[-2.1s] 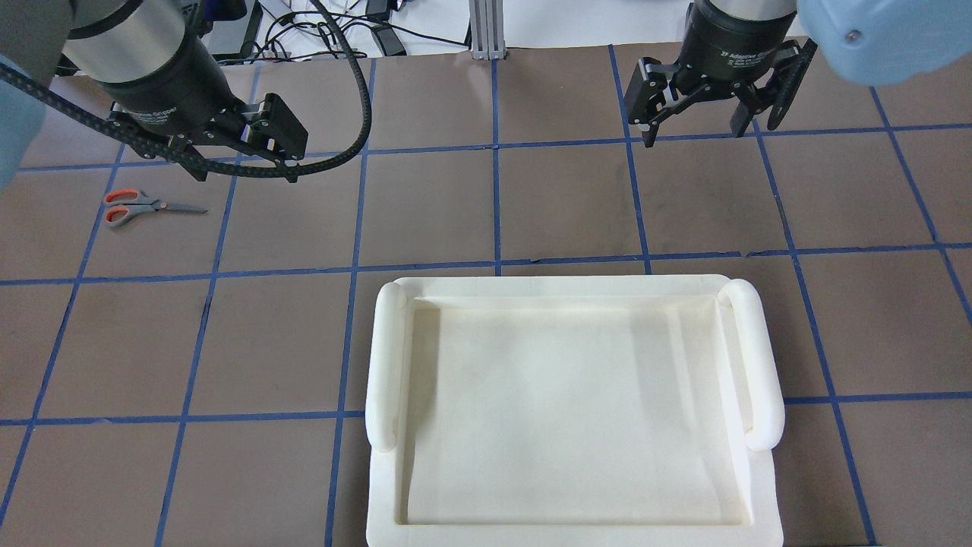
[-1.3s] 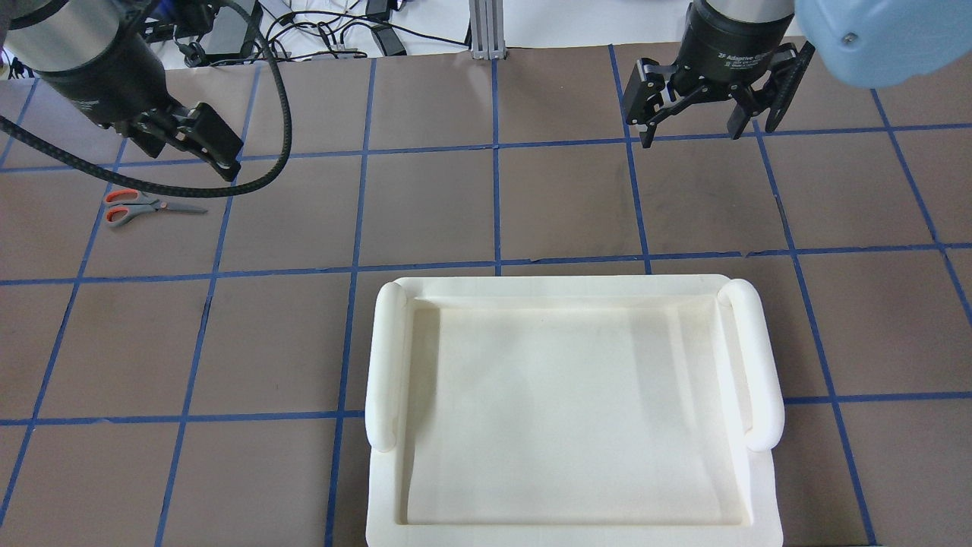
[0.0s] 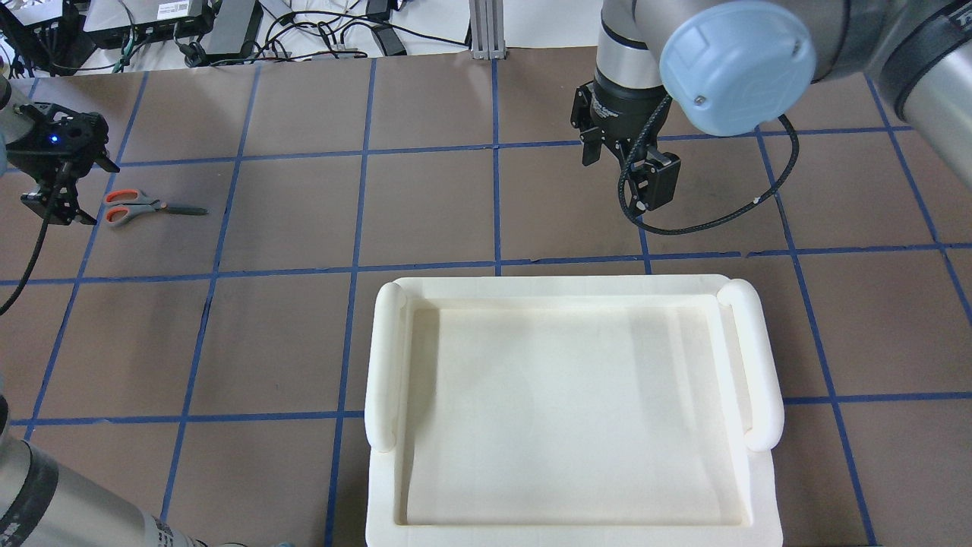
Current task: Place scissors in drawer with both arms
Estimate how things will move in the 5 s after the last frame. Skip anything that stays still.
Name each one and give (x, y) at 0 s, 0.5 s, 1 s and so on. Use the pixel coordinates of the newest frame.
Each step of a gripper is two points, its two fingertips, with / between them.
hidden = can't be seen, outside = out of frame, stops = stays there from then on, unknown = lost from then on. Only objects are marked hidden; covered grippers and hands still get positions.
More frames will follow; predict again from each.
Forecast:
orange-handled scissors: (150, 207) (150, 207) (150, 207) (150, 207) (150, 207) (150, 207) (150, 207) (150, 207) (146, 192) (145, 175) (158, 168)
robot's left gripper: (117, 174)/(96, 222) (130, 185)/(104, 229) (135, 185)/(114, 228) (141, 189)/(129, 231) (149, 189)/(138, 231) (156, 193)/(145, 232) (159, 198)/(151, 226) (159, 204)/(154, 220) (160, 191)/(155, 206) (152, 164)/(146, 181) (160, 149)/(152, 168)
robot's right gripper: (595, 165)/(637, 213) (557, 199)/(579, 248) (540, 224)/(552, 271) (539, 246)/(547, 289) (541, 253)/(549, 295) (545, 263)/(552, 304) (546, 270)/(552, 310) (545, 275)/(551, 314) (544, 279)/(550, 317) (535, 263)/(542, 302) (531, 242)/(540, 282)

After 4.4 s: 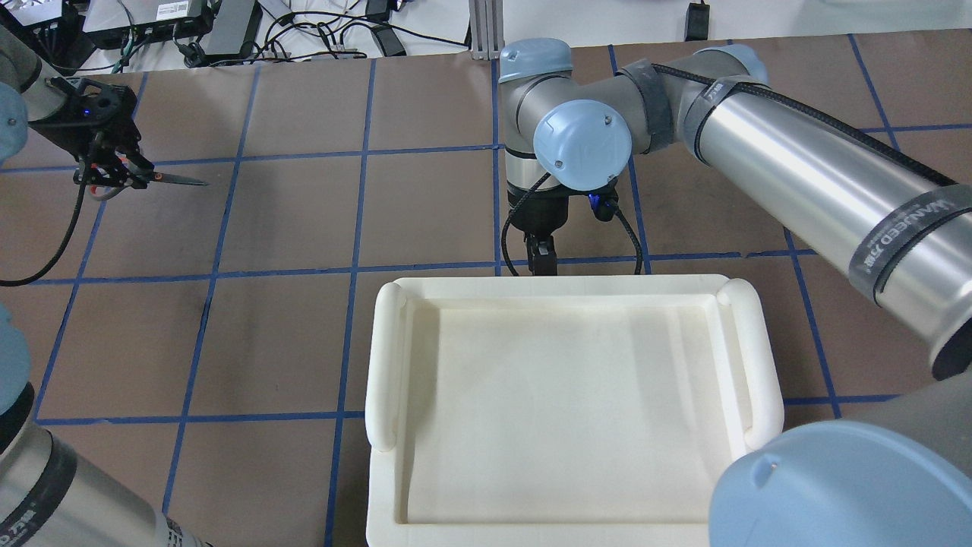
orange-handled scissors: (141, 178) (154, 170) (166, 162) (186, 159) (204, 161) stops
wooden drawer with white handle: hidden hidden hidden (545, 314) (545, 305) (543, 299) (542, 292) (541, 285) (542, 277) (543, 269) (544, 263)
robot's left gripper: (154, 172)/(148, 189) (157, 152)/(149, 170) (164, 149)/(156, 167) (206, 149)/(199, 168) (217, 152)/(210, 171) stops
robot's right gripper: (538, 271)/(544, 309) (532, 247)/(540, 288) (536, 228)/(547, 268) (540, 212)/(555, 252) (539, 202)/(555, 242) (536, 198)/(553, 238) (533, 189)/(549, 229) (530, 182)/(546, 222) (532, 175)/(549, 214) (538, 170)/(555, 210) (535, 158)/(552, 198)

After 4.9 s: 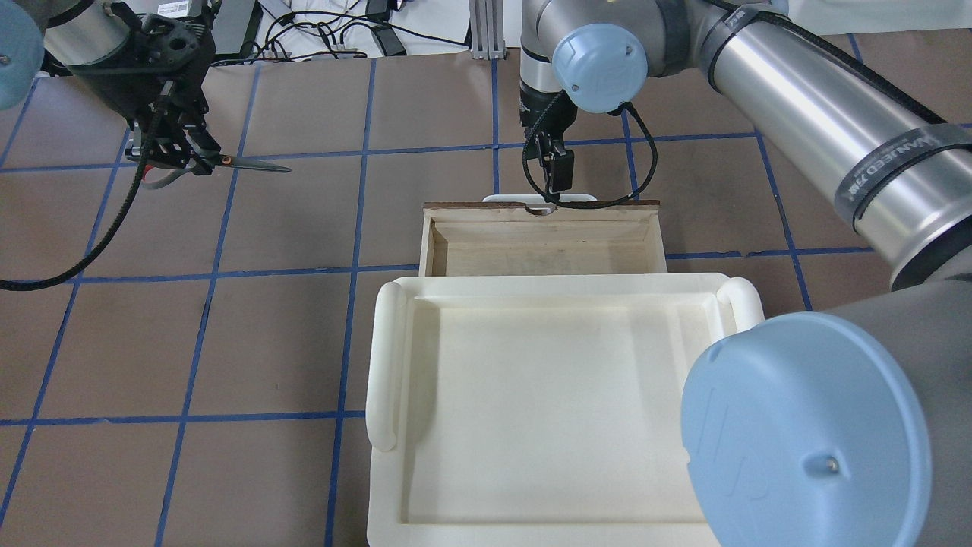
orange-handled scissors: (205, 164) (205, 166) (205, 167) (205, 169) (205, 169) (205, 169) (206, 170) (207, 172) (207, 171) (209, 169) (235, 167)
robot's left gripper: (217, 156)/(210, 175) (217, 158)/(209, 177) (216, 159)/(209, 178) (217, 162)/(210, 181) (217, 162)/(210, 181) (218, 163)/(210, 181) (218, 164)/(210, 182) (219, 165)/(212, 184) (219, 165)/(212, 184) (220, 164)/(212, 183) (240, 160)/(234, 179)
robot's right gripper: (536, 160)/(552, 200) (536, 155)/(552, 194) (535, 152)/(553, 191) (540, 161)/(554, 200) (543, 174)/(553, 212) (542, 179)/(553, 217) (542, 178)/(554, 215) (542, 171)/(557, 208) (543, 164)/(560, 201) (542, 157)/(559, 194) (555, 143)/(575, 182)

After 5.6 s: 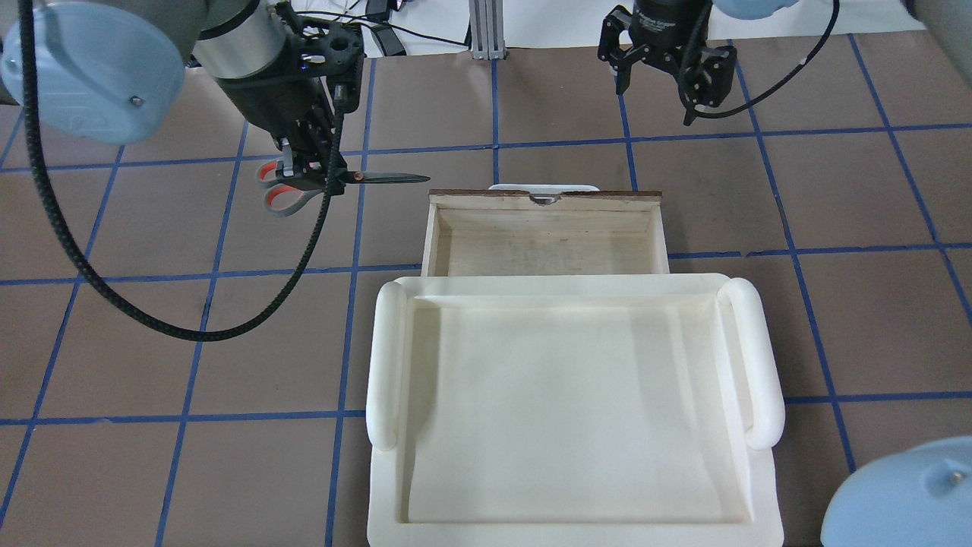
orange-handled scissors: (334, 182) (412, 198) (473, 215) (501, 238) (512, 256) (512, 264) (513, 266) (512, 270) stops
robot's left gripper: (337, 173)/(334, 193) (425, 201)/(424, 222) (482, 203)/(482, 223) (512, 228)/(512, 247) (516, 251)/(516, 269) (514, 261)/(514, 279) (516, 260)/(516, 278) (515, 269)/(515, 286) (515, 261)/(515, 298) (512, 228)/(513, 282) (434, 154)/(445, 215)
robot's right gripper: (623, 94)/(683, 123) (687, 76)/(768, 80) (738, 77)/(821, 75) (734, 88)/(816, 84) (734, 106)/(815, 98) (736, 107)/(817, 98) (730, 115)/(811, 106) (725, 123)/(808, 116) (705, 129)/(786, 119) stops

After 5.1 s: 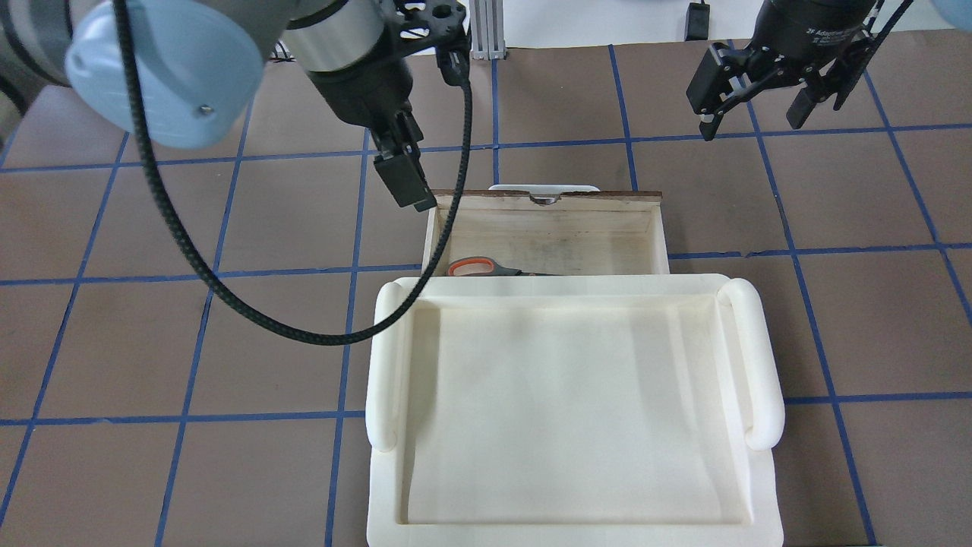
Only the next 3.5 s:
robot's left gripper: (414, 147)/(427, 207) (264, 141)/(311, 179) (216, 191)/(293, 195) (223, 213)/(301, 208) (231, 216)/(312, 215) (234, 200)/(317, 201) (243, 200)/(324, 199) (241, 205)/(323, 204)

